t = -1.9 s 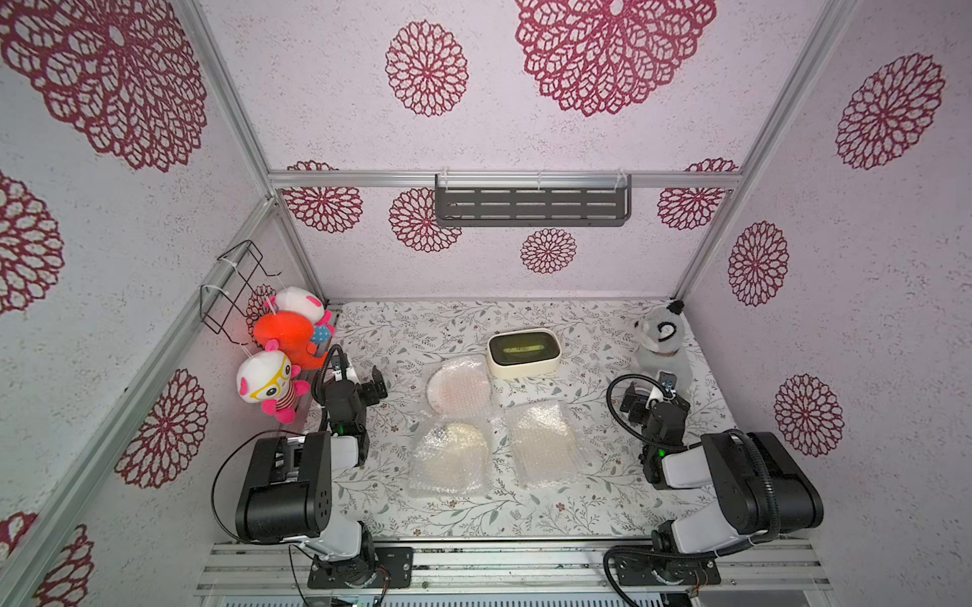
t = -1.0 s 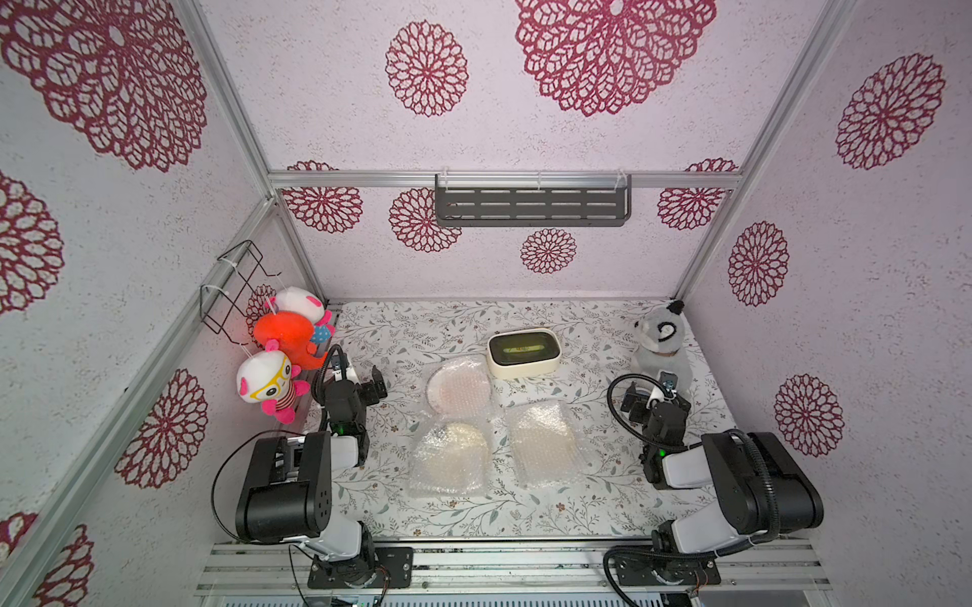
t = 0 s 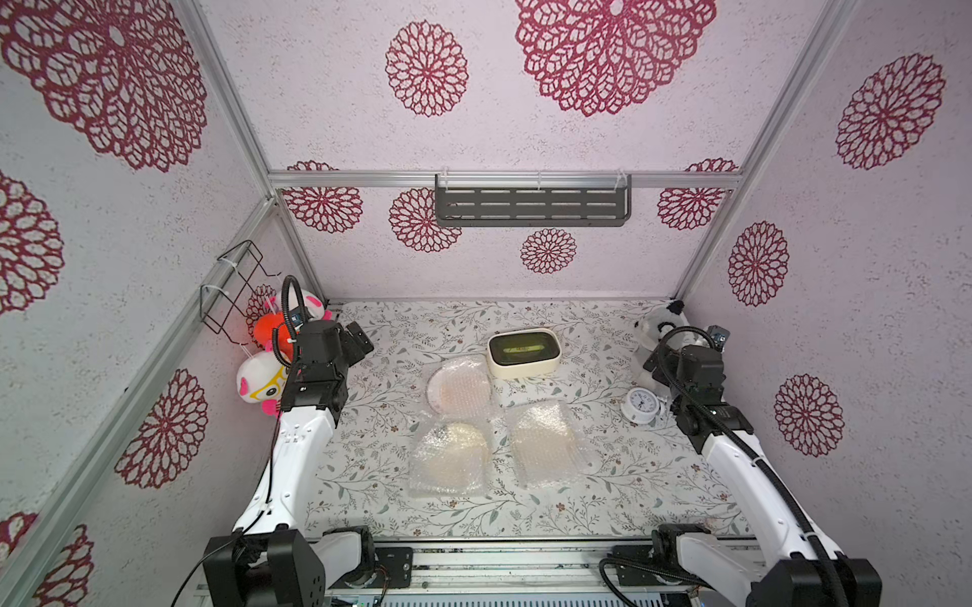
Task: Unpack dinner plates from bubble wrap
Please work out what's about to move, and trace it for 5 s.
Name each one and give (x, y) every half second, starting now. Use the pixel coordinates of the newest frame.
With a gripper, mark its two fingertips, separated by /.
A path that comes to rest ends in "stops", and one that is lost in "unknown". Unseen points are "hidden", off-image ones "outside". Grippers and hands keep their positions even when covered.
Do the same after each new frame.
robot's left gripper: (319, 351)/(356, 328) (363, 356)/(398, 335) (435, 409)/(470, 392) (480, 419)/(508, 406) (503, 405)/(529, 393) (502, 419)/(527, 409) (499, 431)/(524, 422) (507, 429)/(529, 422) (529, 426)/(547, 421) (524, 428)/(543, 424) (520, 433)/(539, 429)
robot's right gripper: (660, 348)/(699, 369) (627, 344)/(655, 362) (578, 418)/(598, 430) (572, 443)/(590, 453) (563, 423)/(578, 430) (576, 418)/(592, 426) (573, 421)/(588, 428) (574, 432)/(589, 439) (581, 447)/(594, 454) (588, 415)/(606, 422) (579, 414)/(595, 421)

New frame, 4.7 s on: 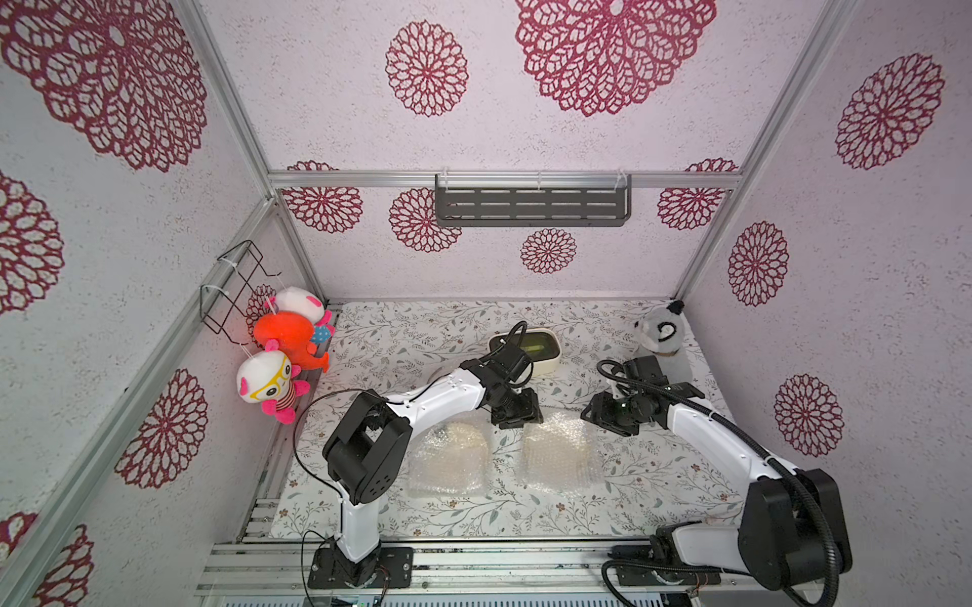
robot's left gripper: (524, 426)/(543, 421) (521, 432)/(540, 428) (522, 434)/(540, 430) (524, 430)/(541, 426) (536, 432)/(559, 431) (548, 434)/(583, 440) (555, 432)/(586, 438) (554, 431)/(584, 436) (563, 418)/(595, 425) (561, 421)/(592, 431) (562, 425)/(588, 435)
robot's right gripper: (582, 417)/(599, 424) (577, 413)/(592, 420) (574, 418)/(584, 424) (579, 419)/(579, 419) (579, 419)/(579, 419) (579, 416)/(579, 416) (576, 423)/(578, 425) (587, 426)/(594, 438) (605, 441)/(614, 454) (606, 451)/(614, 463) (604, 451)/(613, 462)

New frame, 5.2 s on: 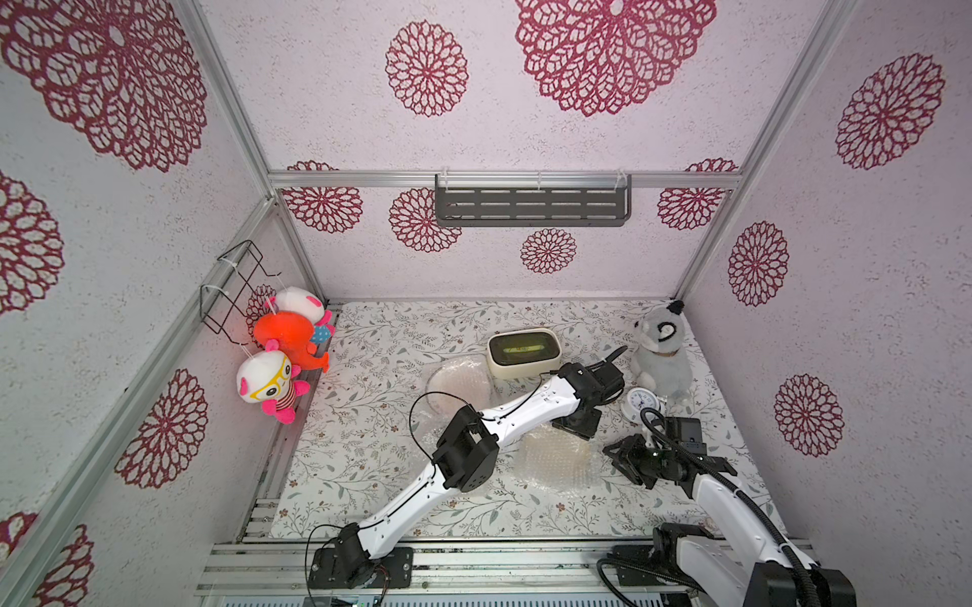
robot's left gripper: (566, 427)/(583, 434) (568, 435)/(575, 437) (572, 435)/(574, 436) (573, 433)/(574, 433) (573, 430)/(575, 431) (571, 430)/(572, 431) (568, 418)/(569, 418) (569, 417)/(571, 417) stops
robot's right gripper: (604, 451)/(612, 463) (600, 444)/(608, 455) (595, 441)/(602, 452) (592, 441)/(598, 450) stops

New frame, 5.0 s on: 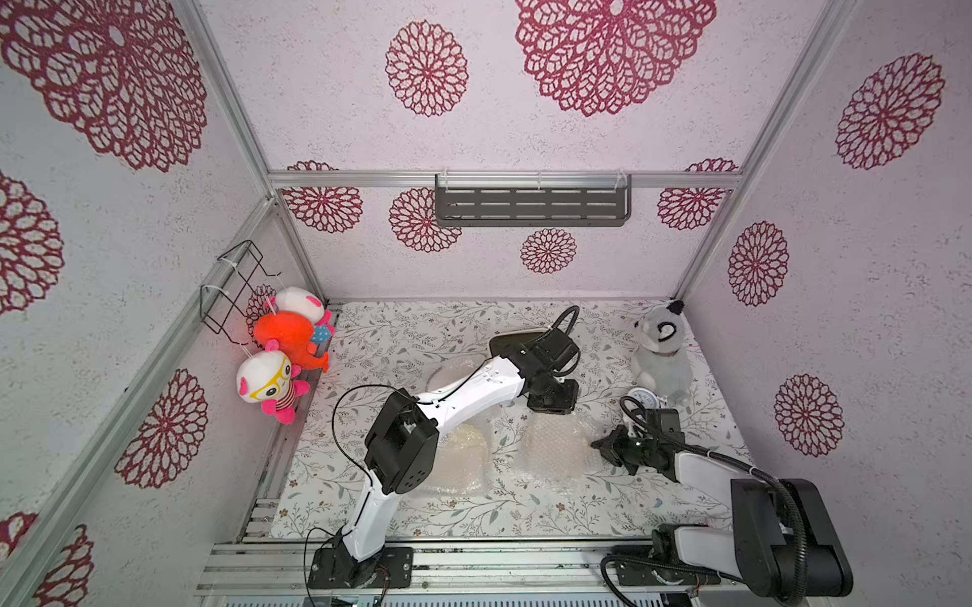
clear bubble wrap sheet: (557, 445) (556, 446) (553, 445) (549, 441) (546, 437) (539, 434) (532, 434) stops
robot's left gripper: (568, 410)/(570, 410) (558, 405)/(559, 405) (548, 399)/(549, 399) (524, 388)/(537, 384) (506, 390)/(522, 385) (481, 394)/(497, 387) (458, 383)/(476, 375) (452, 393)/(471, 385) (445, 398)/(468, 387) (411, 392)/(437, 376) (405, 400)/(432, 382)
robot's right gripper: (592, 446)/(592, 447) (593, 439)/(599, 447) (598, 423)/(605, 432) (574, 424)/(581, 431) (554, 413)/(562, 419) (524, 397)/(531, 401) (518, 408)/(525, 412) (518, 408)/(527, 413) (510, 422)/(533, 415) (507, 469)/(525, 448) (510, 474)/(523, 457)

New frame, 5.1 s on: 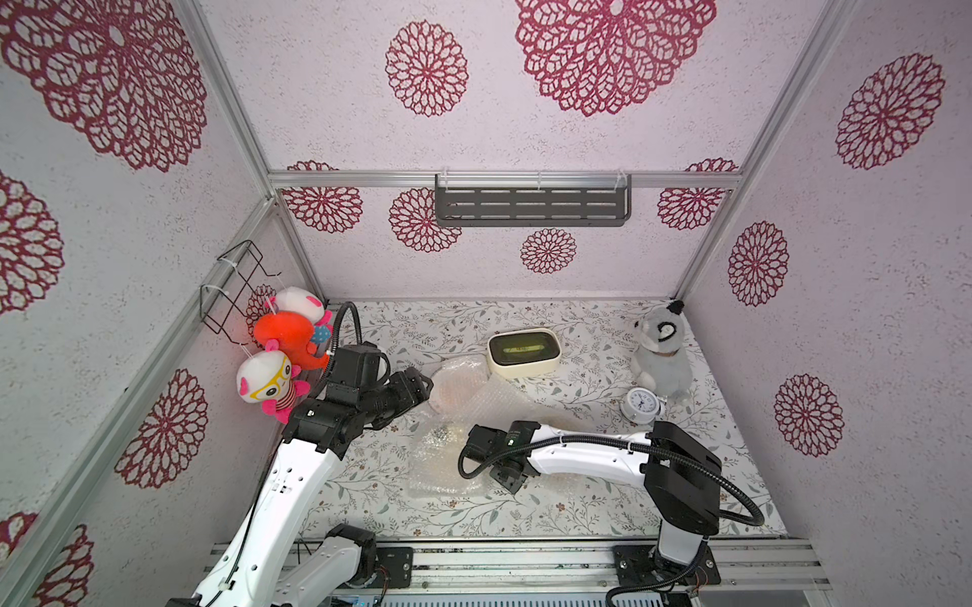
cream box with dark green lid: (524, 354) (524, 354) (524, 354) (524, 354) (524, 354) (522, 347) (519, 331) stops
robot's left gripper: (405, 401)/(432, 383) (405, 404)/(431, 386) (410, 401)/(436, 382) (420, 388)/(445, 370) (431, 396)/(456, 379) (429, 400)/(455, 383) (430, 414)/(455, 395) (414, 406)/(439, 386) (402, 388)/(425, 366) (399, 393)/(423, 371) (399, 402)/(423, 379)
robot's right gripper: (512, 473)/(523, 456) (522, 461)/(523, 460) (531, 440)/(532, 438) (548, 403)/(556, 400) (543, 392)/(554, 390) (527, 373)/(534, 375) (516, 343)/(523, 346) (494, 405)/(518, 390) (511, 487)/(526, 462) (517, 480)/(526, 464) (527, 461)/(528, 460)

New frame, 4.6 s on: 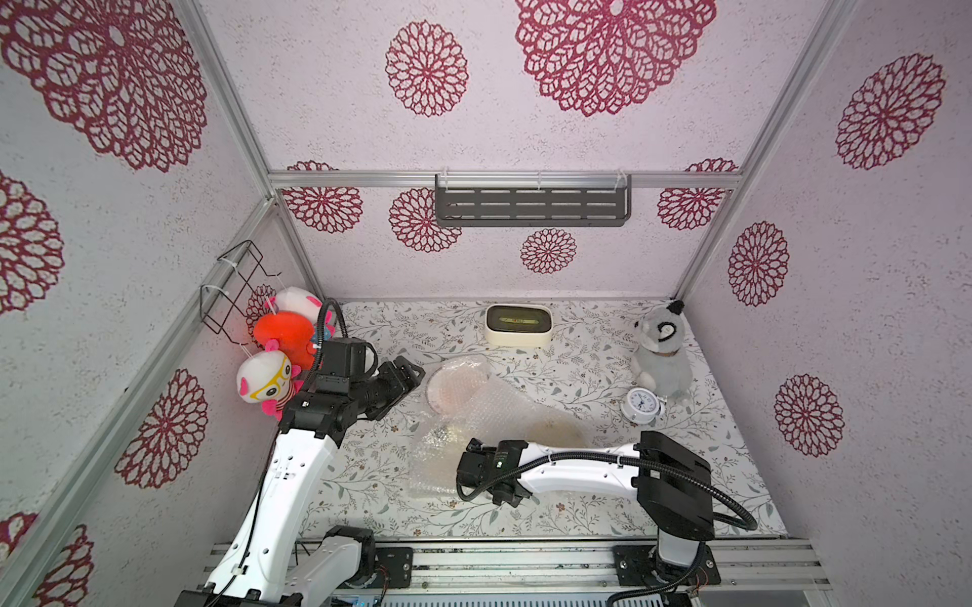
clear bubble wrap sheet: (527, 432) (527, 429) (528, 420) (532, 421) (536, 422) (540, 423) (543, 422) (547, 415) (555, 402) (560, 391) (563, 383)
robot's left gripper: (399, 394)/(423, 372) (400, 404)/(424, 382) (434, 425)/(458, 413) (468, 435)/(484, 430) (502, 422)/(516, 418) (510, 416)/(524, 413) (506, 424)/(519, 420) (499, 434)/(513, 431) (494, 440)/(508, 437) (491, 442)/(504, 440) (487, 440)/(500, 437)
robot's right gripper: (518, 476)/(525, 465) (529, 457)/(530, 456) (541, 427)/(542, 426) (546, 422)/(546, 422) (543, 423)/(544, 423) (538, 431)/(549, 426) (543, 424)/(543, 424) (551, 410)/(551, 410) (564, 378)/(565, 378) (573, 369)/(574, 369) (578, 363)/(579, 363)

